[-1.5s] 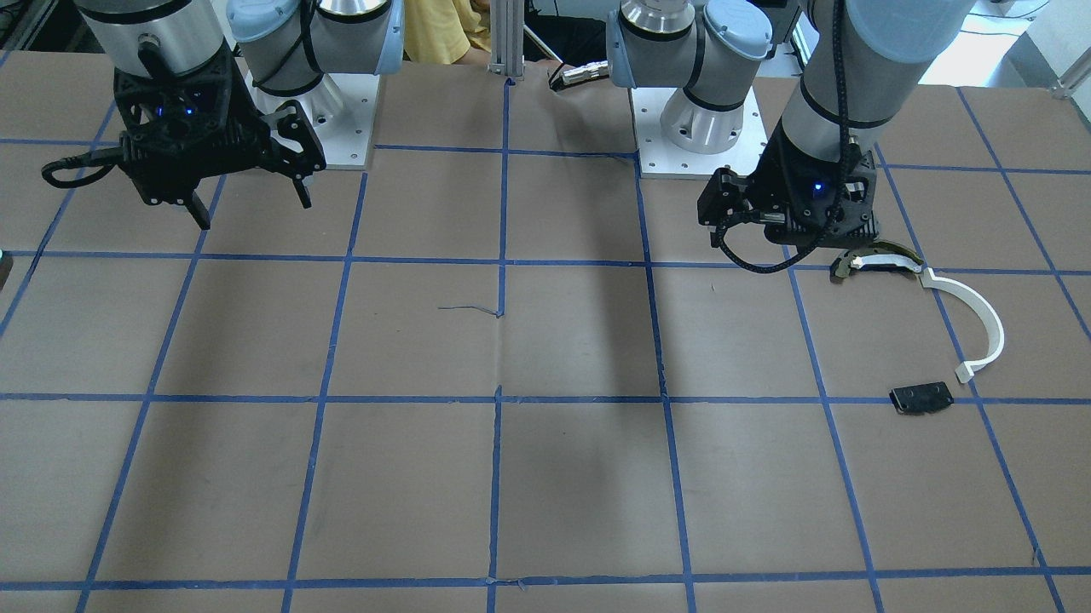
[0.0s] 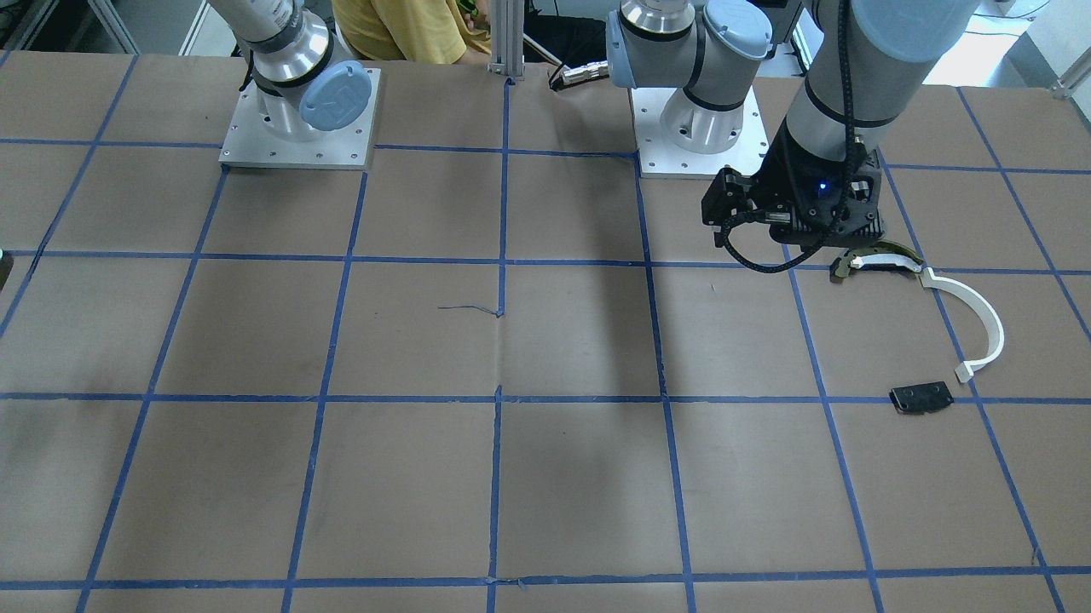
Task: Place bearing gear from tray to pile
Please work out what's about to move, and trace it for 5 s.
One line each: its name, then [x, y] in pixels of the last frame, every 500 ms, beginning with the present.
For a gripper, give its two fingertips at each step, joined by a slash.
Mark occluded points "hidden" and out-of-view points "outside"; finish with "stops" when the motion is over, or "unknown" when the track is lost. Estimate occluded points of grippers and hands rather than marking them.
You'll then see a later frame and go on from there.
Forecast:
robot's right gripper: outside outside outside outside outside outside outside outside [248, 360]/[229, 368] [470, 348]/[453, 351] [530, 337]/[515, 338]

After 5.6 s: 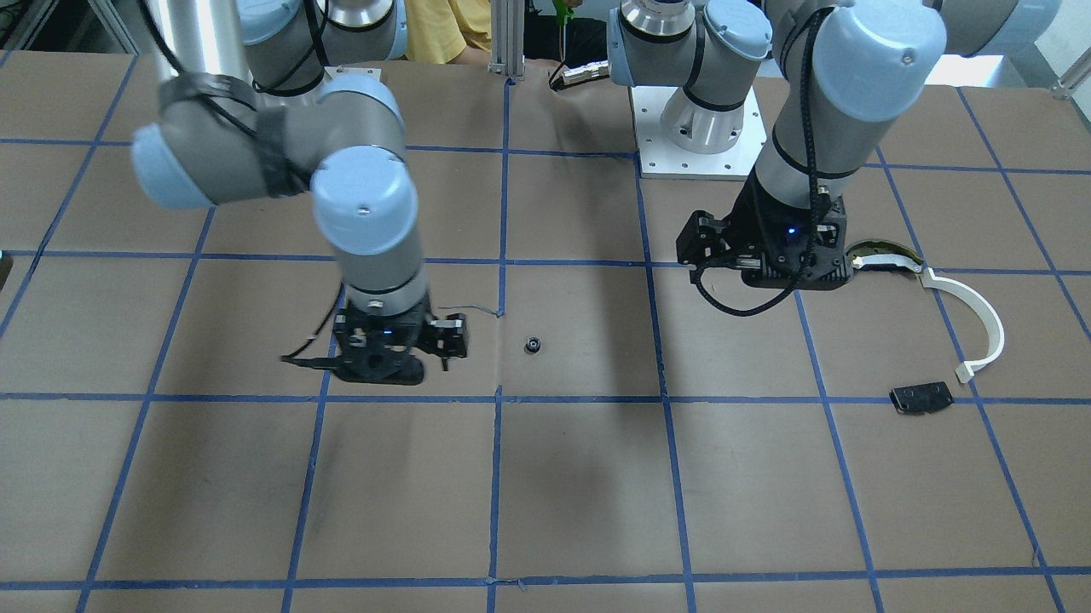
robot's left gripper: [767, 281]/[693, 278] [665, 307]/[595, 306] [600, 336]/[536, 334] [575, 346]/[516, 343] [567, 351]/[510, 348] [562, 351]/[517, 348] [553, 347]/[530, 345] [554, 342]/[539, 341] [598, 361]/[582, 361] [764, 385]/[747, 385] [900, 345]/[885, 346]
robot's right gripper: [443, 363]/[380, 360] [139, 337]/[63, 325] outside outside outside outside outside outside outside [53, 349]/[34, 348] [289, 338]/[272, 335]

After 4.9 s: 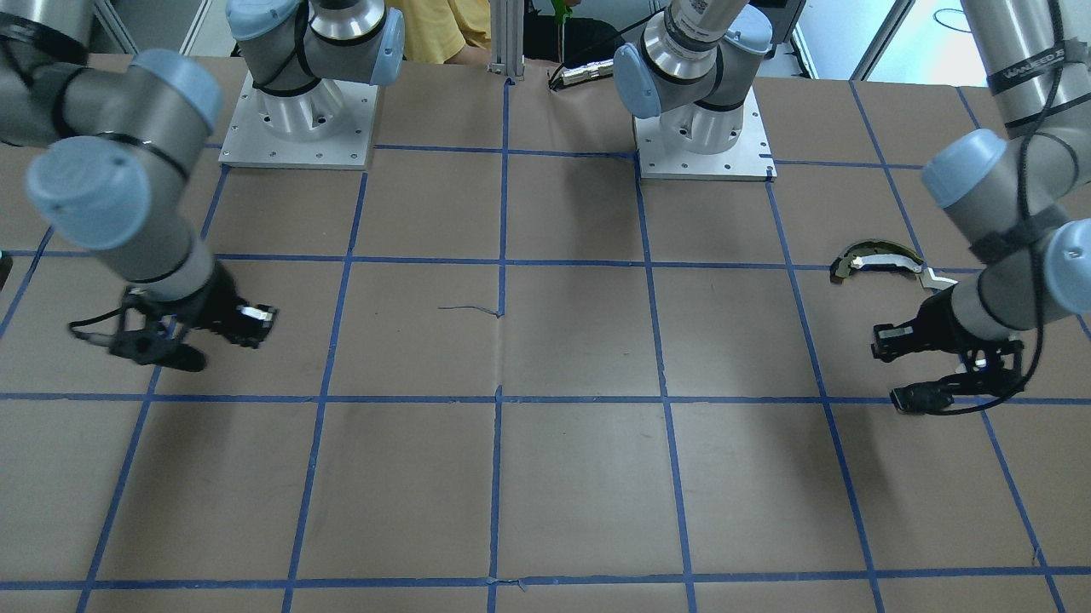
robot's left gripper: [884, 353]/[869, 353] [936, 320]/[924, 321] [923, 325]/[911, 326] [920, 332]/[907, 333] [941, 327]/[896, 335] [917, 367]/[857, 374] [784, 389]/[719, 394] [650, 365]/[586, 367] [585, 341]/[525, 342] [573, 337]/[516, 339] [565, 340]/[522, 342]
robot's right gripper: [251, 341]/[234, 338] [467, 320]/[452, 315] [540, 308]/[526, 305] [543, 325]/[529, 322] [525, 368]/[479, 360] [404, 352]/[334, 345] [339, 280]/[251, 275] [287, 256]/[196, 251] [303, 228]/[214, 230] [313, 203]/[229, 206] [295, 197]/[206, 200]

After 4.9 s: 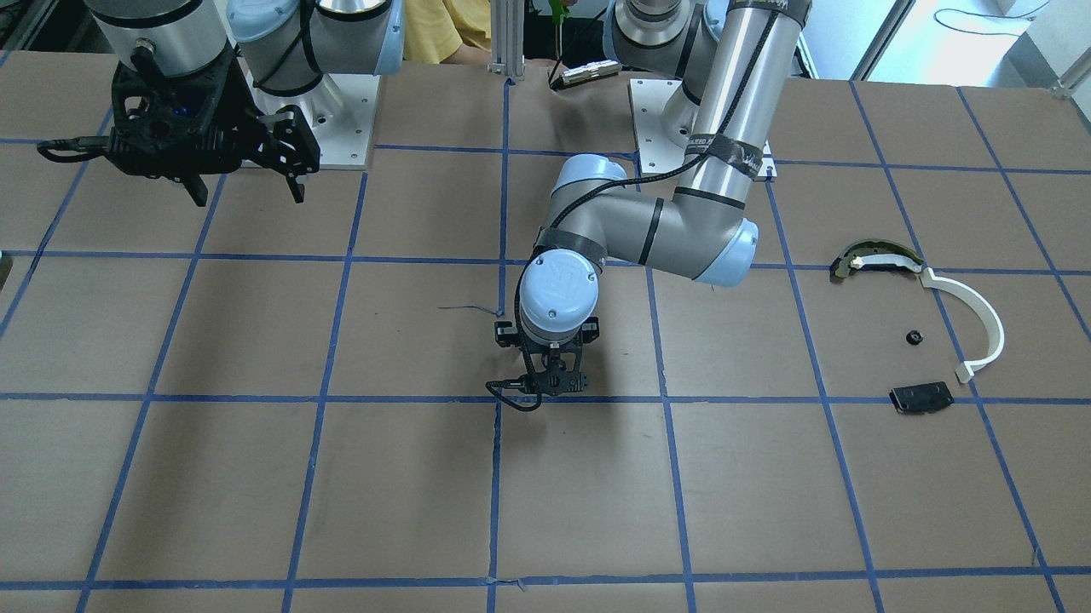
robot's left gripper: [569, 340]/[519, 342] [551, 343]/[536, 344] [572, 356]/[557, 358] [710, 381]/[695, 384] [880, 360]/[865, 361] [921, 328]/[907, 328] [912, 332]/[899, 333] [910, 334]/[897, 334] [912, 333]/[899, 334] [921, 337]/[892, 338] [943, 345]/[889, 349]

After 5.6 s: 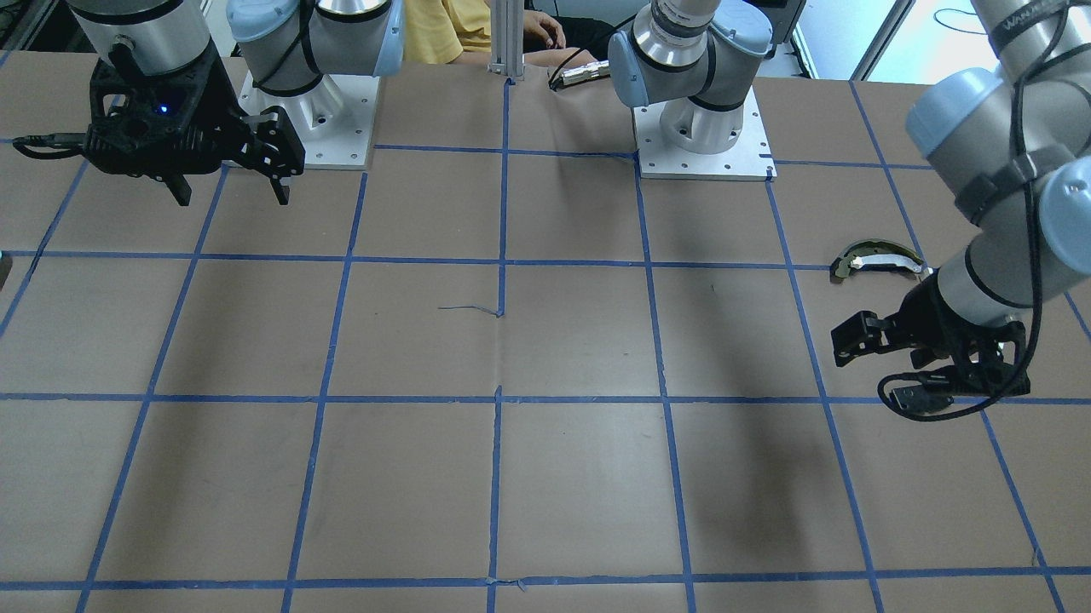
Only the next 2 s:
robot's left gripper: [908, 362]/[839, 360] [832, 282]/[753, 278] [785, 255]/[706, 248] [779, 230]/[701, 221] [788, 224]/[710, 218]

